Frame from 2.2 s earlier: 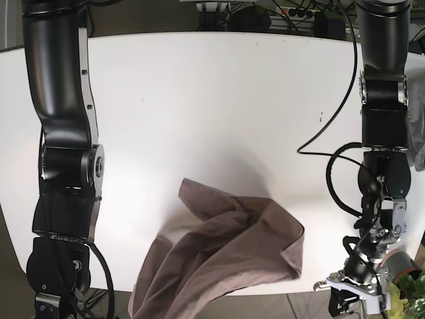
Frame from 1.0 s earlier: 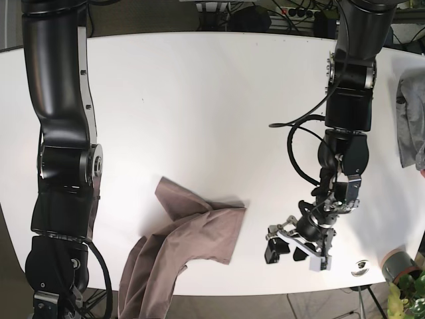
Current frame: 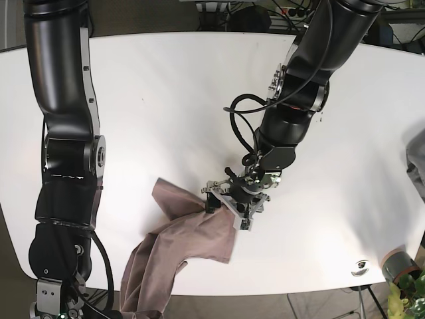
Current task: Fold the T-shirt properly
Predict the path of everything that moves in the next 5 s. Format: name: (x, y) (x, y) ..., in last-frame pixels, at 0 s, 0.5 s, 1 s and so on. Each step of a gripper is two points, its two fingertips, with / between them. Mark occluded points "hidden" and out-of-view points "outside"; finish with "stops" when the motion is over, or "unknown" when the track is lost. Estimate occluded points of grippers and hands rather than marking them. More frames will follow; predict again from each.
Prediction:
dusty pink T-shirt: (177, 249) (175, 249) (179, 246) (197, 252) (221, 265) (246, 277) (244, 272) (231, 239) (222, 195) (221, 168) (224, 151)
robot's left gripper: (237, 216)/(213, 213) (235, 213)/(214, 211) (229, 206)/(228, 205) (271, 225)/(269, 225) (324, 251)/(322, 251) (399, 295)/(398, 295) (410, 284)/(408, 285) (391, 237)/(390, 237) (374, 182)/(373, 182) (375, 131)/(374, 131) (376, 104)/(375, 104)
robot's right gripper: outside outside outside outside outside outside outside (75, 259)/(72, 259) (79, 191)/(76, 191) (76, 142)/(74, 141) (76, 118)/(74, 117)

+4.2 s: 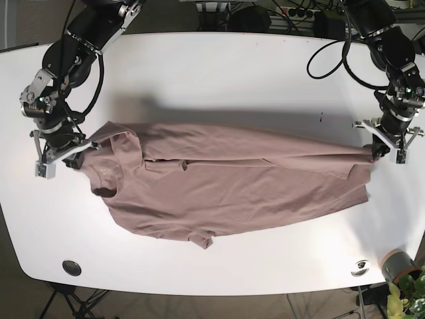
dusty pink T-shirt: (219, 178) (222, 161) (225, 144) (226, 137) stops
robot's left gripper: (377, 157)/(377, 157) (377, 119)/(376, 119) (376, 100)/(375, 100) (385, 99)/(365, 97) (388, 109)/(366, 104) (396, 134)/(374, 131) (391, 134)/(369, 130) (387, 127)/(365, 124) (394, 139)/(372, 138) (415, 151)/(396, 160) (411, 162)/(395, 173)
robot's right gripper: (78, 166)/(76, 166) (80, 133)/(78, 133) (80, 110)/(78, 109) (94, 109)/(76, 102) (93, 124)/(75, 116) (105, 152)/(88, 146) (110, 184)/(93, 178) (117, 189)/(101, 183) (141, 184)/(125, 181) (135, 179)/(132, 179) (128, 178)/(127, 178)

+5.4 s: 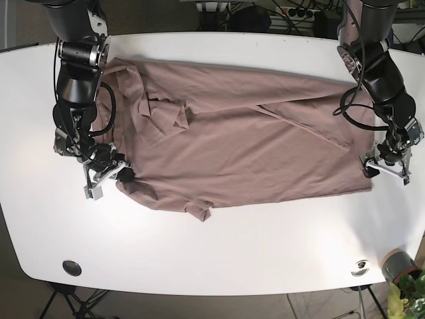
dusty pink T-shirt: (227, 135) (227, 135) (227, 135) (227, 135) (227, 135) (228, 135) (222, 168) (211, 223) (217, 276) (216, 282) (210, 258)
robot's left gripper: (388, 167)/(368, 176) (375, 164)/(353, 171) (367, 166)/(347, 173) (351, 171)/(338, 174) (347, 172)/(347, 172) (355, 171)/(355, 171) (351, 196)/(350, 196) (356, 264)/(355, 264) outside outside (374, 301)/(373, 300)
robot's right gripper: (130, 178)/(129, 178) (134, 180)/(133, 180) (135, 180)/(133, 180) (135, 180)/(134, 180) (135, 180)/(134, 180) (133, 186)/(132, 186) (117, 216)/(115, 216) (92, 265)/(91, 264) outside outside (59, 291)/(58, 291)

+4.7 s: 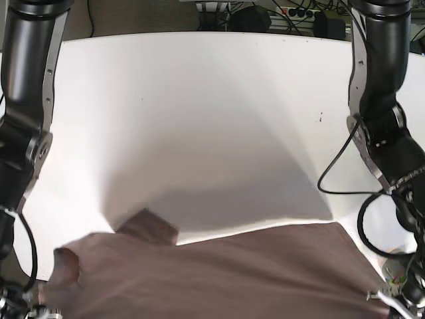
dusty pink T-shirt: (212, 279) (209, 244) (205, 210) (203, 180) (206, 172) (208, 165) (209, 162) (209, 158) stops
robot's left gripper: outside (368, 275)/(367, 275) (349, 213)/(348, 213) (353, 152)/(352, 152) (353, 130)/(353, 130) (362, 121)/(361, 121) (363, 122)/(363, 122) (372, 131)/(350, 122) (385, 144)/(363, 138) (377, 124)/(356, 117) (369, 114)/(348, 109)
robot's right gripper: outside (60, 271)/(59, 271) (71, 205)/(69, 205) (83, 151)/(81, 151) (82, 126)/(81, 126) (85, 111)/(84, 111) (86, 111)/(84, 111) (91, 114)/(68, 114) (82, 115)/(57, 113) (83, 110)/(59, 108) (99, 110)/(75, 107)

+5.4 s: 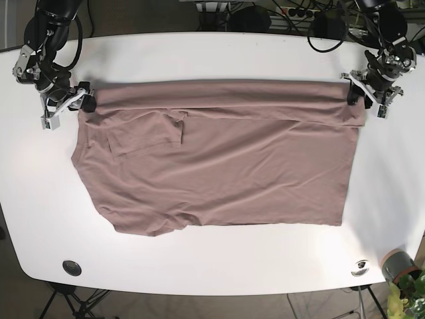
dusty pink T-shirt: (210, 155) (212, 152) (224, 128) (223, 122) stops
robot's left gripper: (363, 109)/(351, 105) (367, 101)/(366, 101) (386, 77)/(384, 76) (393, 78)/(378, 74) (396, 97)/(376, 92) (396, 134)/(376, 130) (391, 161)/(372, 162) (384, 175)/(365, 177) (386, 174)/(367, 176) (387, 174)/(368, 177) (400, 187)/(374, 193)
robot's right gripper: (92, 110)/(80, 108) (88, 98)/(86, 97) (92, 74)/(89, 74) (96, 68)/(82, 68) (98, 84)/(74, 87) (96, 128)/(71, 130) (101, 162)/(79, 163) (110, 196)/(88, 197) (125, 190)/(103, 191) (138, 187)/(117, 188) (131, 185)/(129, 185)

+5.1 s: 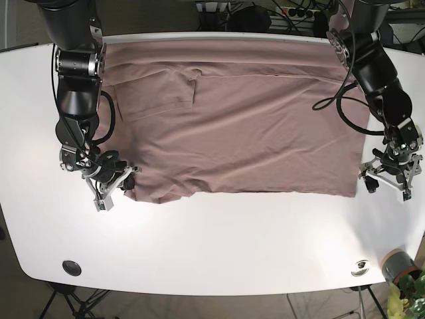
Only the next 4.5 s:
robot's left gripper: (399, 188)/(373, 195) (373, 187)/(349, 193) (358, 187)/(341, 189) (351, 185)/(351, 185) (360, 192)/(359, 192) (354, 186)/(354, 186) stops
robot's right gripper: (131, 185)/(130, 185) (131, 185)/(130, 185) (130, 186)/(129, 186) (129, 191)/(128, 192) (114, 205)/(113, 205) (127, 201)/(107, 203) (137, 195)/(113, 197) (148, 194)/(124, 195) (143, 192)/(129, 193) (135, 190)/(133, 190)

